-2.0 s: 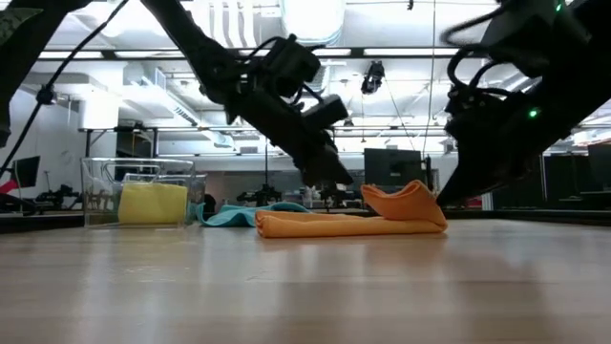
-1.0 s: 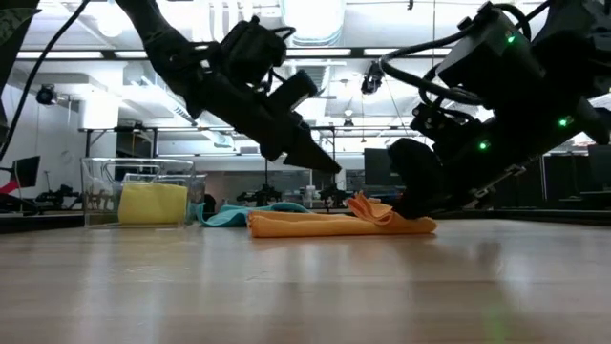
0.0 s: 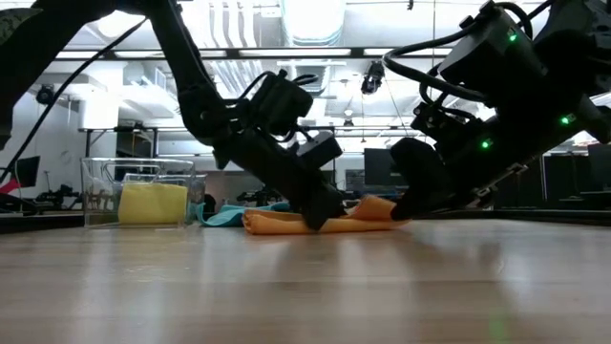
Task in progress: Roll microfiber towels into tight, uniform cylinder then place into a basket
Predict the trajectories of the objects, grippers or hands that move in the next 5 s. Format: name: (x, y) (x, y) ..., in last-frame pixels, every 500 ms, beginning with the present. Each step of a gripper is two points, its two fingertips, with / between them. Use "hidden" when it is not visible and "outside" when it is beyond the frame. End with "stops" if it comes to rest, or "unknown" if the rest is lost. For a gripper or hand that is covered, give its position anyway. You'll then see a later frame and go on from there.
orange microfiber towel: (330, 219) (330, 219) (330, 219) (329, 219) (327, 220) (327, 220) (327, 220) (362, 218) (420, 216) (406, 214) (391, 213)
robot's left gripper: (347, 218)/(347, 218) (346, 203)/(346, 203) (364, 173)/(364, 173) (365, 222)/(365, 222) (363, 231)/(363, 231) (363, 230)/(363, 230) (363, 229)/(363, 229) (369, 190)/(369, 190) (413, 171)/(413, 171) (421, 165)/(421, 165) (412, 201)/(412, 201)
robot's right gripper: (393, 217)/(393, 217) (396, 206)/(396, 206) (399, 189)/(399, 189) (387, 189)/(387, 189) (394, 195)/(396, 196) (380, 207)/(395, 220) (372, 213)/(386, 225) (405, 225)/(405, 225) (480, 201)/(480, 201) (448, 201)/(448, 201) (429, 192)/(429, 192)

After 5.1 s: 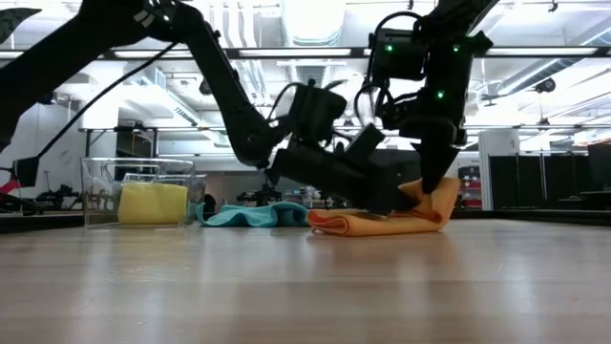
orange microfiber towel: (390, 213) (384, 215) (382, 215) (375, 215) (358, 215) (347, 214) (337, 212) (374, 215) (428, 213) (417, 215) (398, 217)
robot's left gripper: (417, 204)/(417, 204) (411, 220)/(411, 220) (399, 208)/(399, 208) (379, 198)/(379, 198) (349, 211)/(349, 211) (339, 217)/(339, 217) (347, 205)/(347, 205) (343, 163)/(343, 163) (357, 156)/(357, 156) (354, 166)/(354, 166) (347, 170)/(347, 170)
robot's right gripper: (429, 193)/(429, 193) (412, 202)/(412, 202) (414, 208)/(414, 208) (410, 206)/(410, 206) (391, 201)/(391, 201) (387, 199)/(387, 199) (375, 193)/(375, 193) (432, 204)/(432, 204) (474, 197)/(474, 197) (445, 201)/(445, 201) (421, 216)/(421, 216)

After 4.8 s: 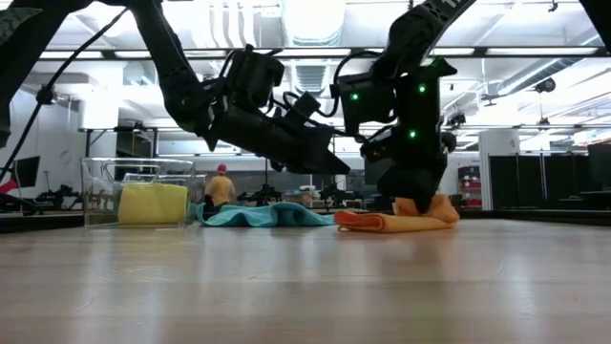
orange microfiber towel: (399, 216) (396, 218) (402, 214) (419, 215) (418, 216) (413, 217) (411, 216) (416, 217) (421, 216) (419, 216) (408, 217)
robot's left gripper: (349, 170)/(349, 170) (340, 161)/(340, 161) (322, 150)/(322, 150) (322, 149)/(322, 149) (344, 154)/(344, 154) (408, 192)/(408, 192) (402, 212)/(402, 212) (402, 211)/(402, 211) (395, 208)/(395, 208) (400, 161)/(400, 161) (389, 211)/(389, 211)
robot's right gripper: (424, 211)/(424, 211) (412, 224)/(414, 222) (406, 207)/(408, 202) (440, 213)/(440, 209) (431, 220)/(430, 217) (426, 219)/(426, 217) (421, 186)/(421, 185) (420, 191)/(421, 191) (453, 221)/(453, 221) (449, 218)/(449, 218) (445, 219)/(445, 219)

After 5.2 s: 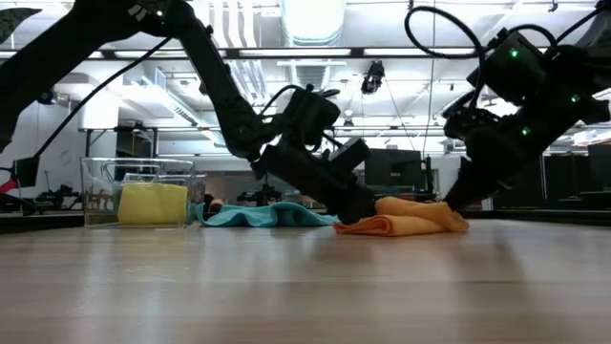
orange microfiber towel: (403, 218) (401, 217) (398, 217) (396, 217) (395, 219) (391, 218) (390, 218) (390, 218) (389, 218) (396, 219) (417, 218)
robot's left gripper: (385, 219)/(385, 219) (386, 175)/(386, 175) (401, 210)/(401, 210) (391, 227)/(391, 227) (393, 223)/(393, 223) (390, 226)/(390, 226) (391, 223)/(391, 223) (391, 223)/(391, 223) (392, 222)/(392, 222) (393, 213)/(393, 213) (391, 204)/(391, 204)
robot's right gripper: (439, 213)/(439, 213) (435, 208)/(435, 208) (436, 210)/(436, 210) (426, 189)/(426, 189) (419, 220)/(419, 220) (440, 217)/(440, 217) (442, 175)/(446, 179) (414, 201)/(432, 215) (408, 210)/(423, 224) (431, 227)/(432, 227) (458, 199)/(459, 198)

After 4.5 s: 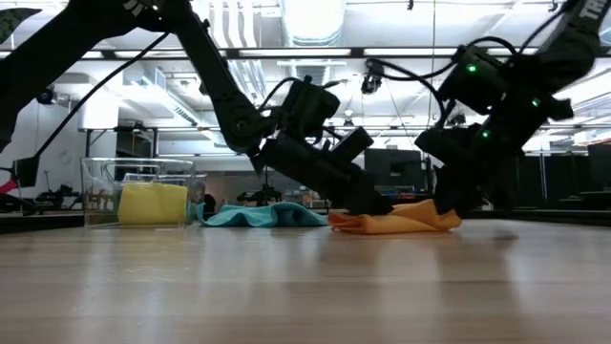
orange microfiber towel: (396, 219) (417, 218) (438, 217) (432, 214) (417, 212) (405, 212) (409, 207) (417, 202) (414, 202) (410, 205) (406, 210)
robot's left gripper: (393, 213)/(393, 213) (391, 204)/(391, 204) (384, 192)/(384, 192) (340, 159)/(340, 159) (321, 156)/(321, 156) (320, 153)/(320, 153) (320, 149)/(320, 149) (332, 169)/(332, 169) (333, 189)/(333, 189) (309, 175)/(309, 175) (320, 172)/(320, 172)
robot's right gripper: (431, 227)/(432, 227) (458, 199)/(459, 198) (472, 215)/(472, 214) (453, 204)/(453, 203) (440, 203)/(440, 202) (422, 203)/(422, 202) (435, 193)/(434, 193) (425, 179)/(425, 179) (422, 179)/(422, 178) (424, 187)/(424, 186) (433, 201)/(433, 200)

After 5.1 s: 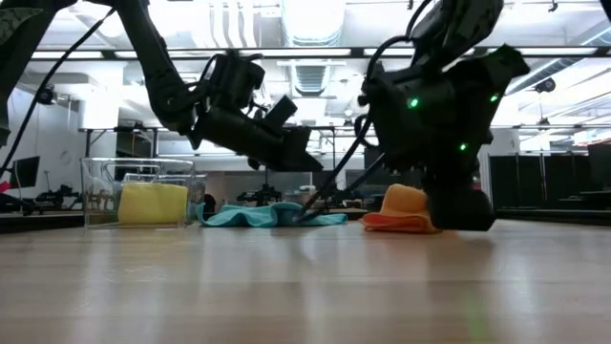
orange microfiber towel: (405, 211) (396, 213) (391, 214) (390, 215) (391, 216) (398, 214) (424, 211) (442, 205) (425, 209) stops
teal microfiber towel: (267, 215) (267, 215) (267, 215) (267, 215) (267, 215) (267, 215) (267, 215) (267, 215) (267, 215) (295, 214) (300, 214)
clear plastic basket: (140, 192) (140, 192) (140, 192) (140, 192) (140, 192) (140, 192) (140, 192) (139, 191) (135, 188) (175, 189) (183, 189)
rolled yellow towel: (153, 204) (153, 204) (153, 204) (153, 204) (153, 204) (153, 204) (153, 204) (152, 203) (149, 199) (195, 202) (204, 203)
robot's left gripper: (322, 169)/(322, 169) (354, 174)/(354, 174) (380, 183)/(380, 183) (394, 172)/(394, 172) (396, 171)/(396, 171) (363, 156)/(363, 156) (293, 108)/(293, 108) (292, 144)/(292, 144) (312, 202)/(312, 202) (345, 199)/(345, 199) (334, 141)/(334, 141)
robot's right gripper: (431, 205)/(431, 204) (420, 214)/(420, 213) (411, 214)/(410, 214) (413, 223)/(413, 223) (416, 220)/(416, 220) (420, 214)/(420, 213) (448, 210)/(448, 210) (449, 185)/(449, 185) (438, 195)/(438, 194) stops

